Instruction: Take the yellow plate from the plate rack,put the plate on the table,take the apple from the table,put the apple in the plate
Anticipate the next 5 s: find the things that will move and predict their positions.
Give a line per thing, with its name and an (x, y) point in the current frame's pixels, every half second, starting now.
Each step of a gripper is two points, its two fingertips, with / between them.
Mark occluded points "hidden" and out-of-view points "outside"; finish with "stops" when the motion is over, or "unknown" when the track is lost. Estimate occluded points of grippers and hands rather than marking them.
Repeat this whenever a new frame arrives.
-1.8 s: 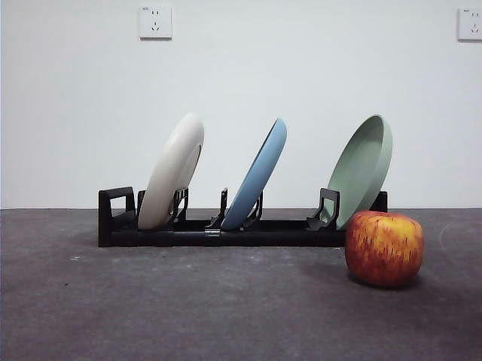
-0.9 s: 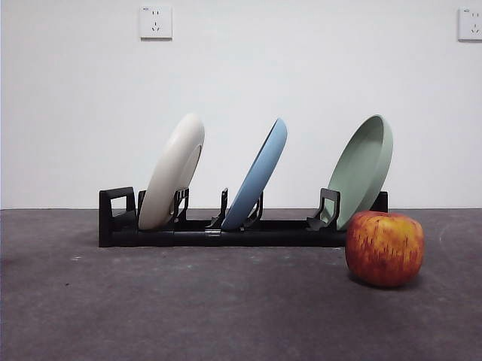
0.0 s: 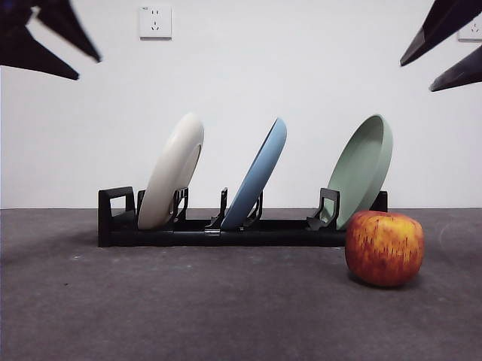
cream plate: (171, 171) (171, 171) (171, 171) (171, 171) (171, 171) (171, 171) (173, 135) (134, 54) (144, 146) (178, 246) (187, 271)
left gripper: (100, 61)/(78, 77) (165, 61)/(135, 86) (187, 94)/(156, 116) (197, 107)/(166, 127) (199, 113)/(169, 131) (199, 119)/(180, 129) (198, 85)/(192, 84) outside (221, 180)/(215, 178) (240, 253)/(233, 246) (241, 161)/(218, 156)
right gripper: (401, 65)/(430, 89) (398, 61)/(432, 89) (398, 61)/(432, 89) (398, 61)/(432, 89) (398, 61)/(432, 89) (398, 61)/(432, 89) (398, 61)/(432, 89) (398, 61)/(431, 89) (399, 63)/(433, 91) (400, 64)/(434, 92) (378, 85)/(430, 119)

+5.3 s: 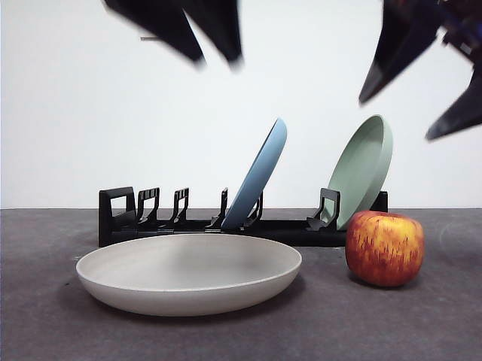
red-yellow apple: (384, 249) (383, 248) (340, 230) (229, 181) (197, 234) (192, 247) stops
left gripper: (236, 65)/(200, 63) outside outside outside outside outside outside outside (91, 14)/(85, 20) (59, 39)/(53, 46) (26, 72)/(21, 81)
right gripper: (361, 102)/(427, 138) (345, 217)/(411, 219) (308, 244)/(372, 237) (197, 197)/(259, 192) (164, 251)/(230, 238) (159, 265)/(227, 248) (153, 169)/(225, 174) (265, 40)/(299, 52) outside (411, 59)/(414, 64) (422, 80)/(425, 86)

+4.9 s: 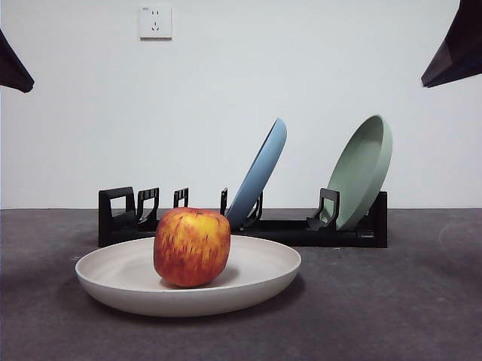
left gripper: (34, 83)/(28, 92) (8, 46)/(3, 55) outside outside outside outside outside outside outside outside outside
right gripper: (422, 80)/(425, 86) (422, 80)/(425, 86) (422, 80)/(425, 86) (422, 80)/(425, 86) (422, 80)/(425, 86) (466, 26)/(468, 33) outside outside outside outside outside

